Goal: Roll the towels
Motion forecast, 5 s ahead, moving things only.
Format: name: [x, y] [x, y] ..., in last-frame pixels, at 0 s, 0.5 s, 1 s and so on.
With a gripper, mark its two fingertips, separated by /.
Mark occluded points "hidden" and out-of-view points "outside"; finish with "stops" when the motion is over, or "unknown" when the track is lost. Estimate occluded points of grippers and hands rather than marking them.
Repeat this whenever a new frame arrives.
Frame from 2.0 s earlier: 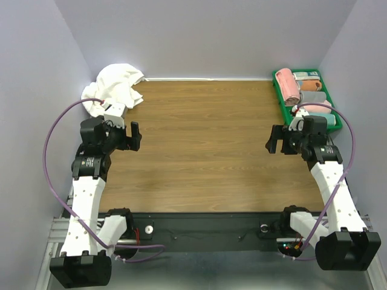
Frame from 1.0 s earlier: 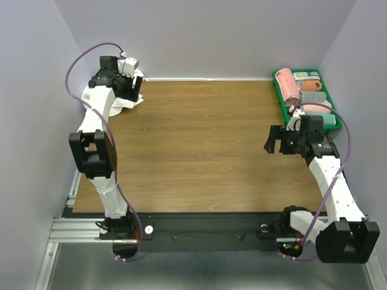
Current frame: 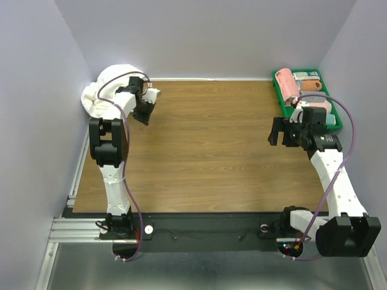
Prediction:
white towel: [112, 89] [112, 89] [115, 92] [137, 109] [172, 135] [173, 135] [173, 135] [173, 135] [177, 136] [173, 135] [171, 139]
robot's left gripper: [148, 124]/[148, 124] [132, 94]/[147, 98] [126, 103]/[133, 105] [165, 131]/[165, 131] [175, 137]/[183, 141] [176, 139]/[183, 143] [187, 138]/[197, 146] [193, 142]/[197, 144] [176, 124]/[176, 124] [120, 116]/[120, 116] [105, 141]/[105, 141]
robot's right gripper: [269, 138]/[290, 138] [266, 140]/[286, 141] [266, 141]/[286, 142] [262, 143]/[280, 143] [250, 147]/[262, 148] [221, 142]/[231, 143] [211, 143]/[216, 143] [210, 145]/[210, 145] [219, 147]/[219, 147] [232, 143]/[232, 143] [263, 148]/[263, 148]

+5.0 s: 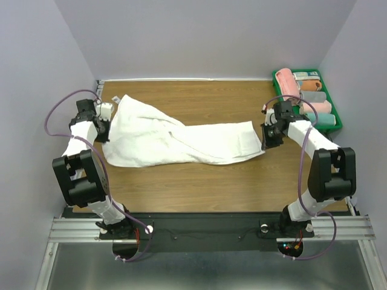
white towel: [171, 138] [171, 143] [171, 144] [171, 146] stops
robot's left gripper: [105, 141]/[105, 141] [100, 124]/[113, 129] [116, 143]/[126, 145] [109, 152]/[115, 153] [110, 146]/[118, 148] [140, 143]/[148, 149] [157, 146]/[163, 154] [162, 153]/[167, 161] [163, 153]/[168, 161] [163, 154]/[168, 162] [162, 160]/[166, 168]
robot's right gripper: [263, 148]/[263, 148] [262, 150]/[271, 146] [250, 156]/[255, 155] [256, 161]/[261, 159] [259, 164]/[263, 163] [259, 168]/[264, 167] [262, 167]/[267, 166] [264, 164]/[270, 164] [261, 168]/[264, 168] [262, 168]/[262, 168] [261, 136]/[261, 136]

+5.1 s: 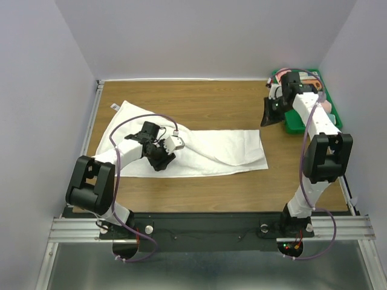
white towel: [171, 147] [171, 147] [171, 147] [171, 147] [171, 147] [171, 147] [171, 147] [171, 147] [171, 147] [172, 144] [177, 140]
robot's left gripper: [162, 160]/[166, 168] [163, 159]/[167, 167] [163, 158]/[167, 166] [163, 158]/[167, 166] [163, 158]/[168, 166] [163, 158]/[168, 166] [163, 158]/[168, 166] [164, 158]/[168, 166] [164, 157]/[168, 165] [166, 158]/[167, 160] [166, 159]/[166, 160]
robot's right gripper: [262, 126]/[262, 126] [257, 126]/[265, 128] [258, 166]/[266, 166] [256, 164]/[262, 165] [257, 164]/[257, 164] [256, 146]/[256, 146] [252, 145]/[257, 145] [244, 162]/[249, 156] [246, 164]/[251, 158] [250, 144]/[250, 144] [250, 95]/[250, 95]

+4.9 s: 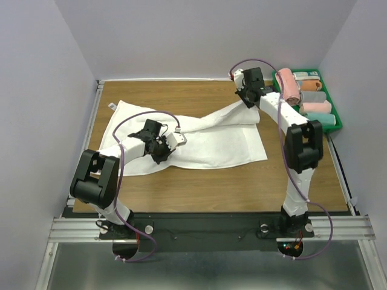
white towel: [177, 140] [178, 140] [178, 140] [178, 140] [184, 141] [187, 142] [188, 143] [188, 144] [184, 147] stops
robot's left gripper: [166, 159]/[166, 160] [165, 161]/[168, 166] [150, 115]/[153, 118] [132, 114]/[133, 114] [118, 107]/[120, 107] [121, 105]/[127, 107] [117, 163]/[122, 165] [102, 171]/[106, 172] [93, 165]/[104, 171] [73, 86]/[93, 93] [95, 85]/[105, 90]
robot's right gripper: [251, 100]/[251, 100] [245, 106]/[258, 97] [247, 131]/[254, 126] [249, 149]/[255, 144] [256, 157]/[262, 152] [258, 161]/[266, 154] [270, 183]/[275, 177] [272, 182]/[277, 176] [258, 167]/[268, 154] [247, 92]/[265, 84] [250, 104]/[265, 96]

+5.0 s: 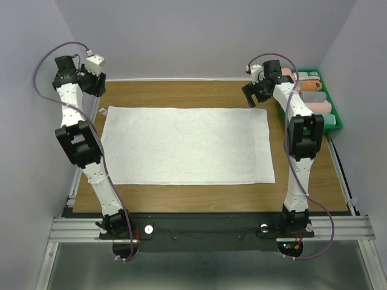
white towel: [184, 147] [184, 147] [184, 147] [184, 147] [184, 147] [184, 147] [184, 146] [184, 144] [181, 142] [180, 145] [180, 155]
robot's left gripper: [95, 85]/[105, 90] [108, 105]/[116, 109] [108, 104]/[113, 106] [107, 102]/[112, 105] [107, 101]/[112, 104] [108, 102]/[117, 106] [111, 108]/[112, 109] [110, 107]/[110, 107] [98, 96]/[98, 96] [89, 117]/[89, 117] [89, 151]/[89, 151]
robot's right gripper: [250, 104]/[265, 96] [257, 112]/[270, 104] [260, 106]/[274, 102] [260, 112]/[269, 111] [261, 112]/[264, 112] [261, 112]/[261, 112] [261, 109]/[261, 109] [263, 104]/[263, 104] [266, 100]/[266, 100] [267, 114]/[267, 114] [270, 144]/[270, 144]

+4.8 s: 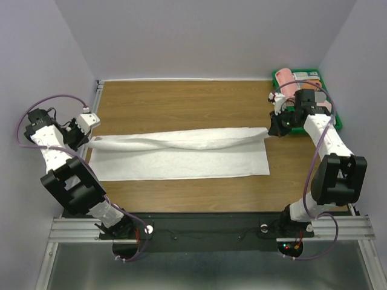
white towel: [180, 155] [180, 156] [176, 158] [173, 160] [174, 161] [173, 162] [173, 163] [174, 164] [174, 162] [173, 155] [173, 153]
robot's left gripper: [89, 140]/[89, 140] [95, 166]/[95, 166] [80, 144]/[80, 144] [80, 160]/[80, 160] [84, 174]/[84, 174] [78, 164]/[78, 164] [79, 173]/[80, 175] [82, 158]/[88, 169] [105, 166]/[110, 173] [120, 162]/[126, 167] [120, 153]/[126, 159]
robot's right gripper: [269, 133]/[269, 133] [269, 151]/[269, 151] [271, 138]/[271, 138] [269, 154]/[269, 154] [268, 160]/[268, 160] [269, 150]/[269, 150] [267, 169]/[269, 167] [263, 166]/[271, 161] [248, 171]/[254, 168] [255, 138]/[263, 136] [266, 155]/[270, 155]

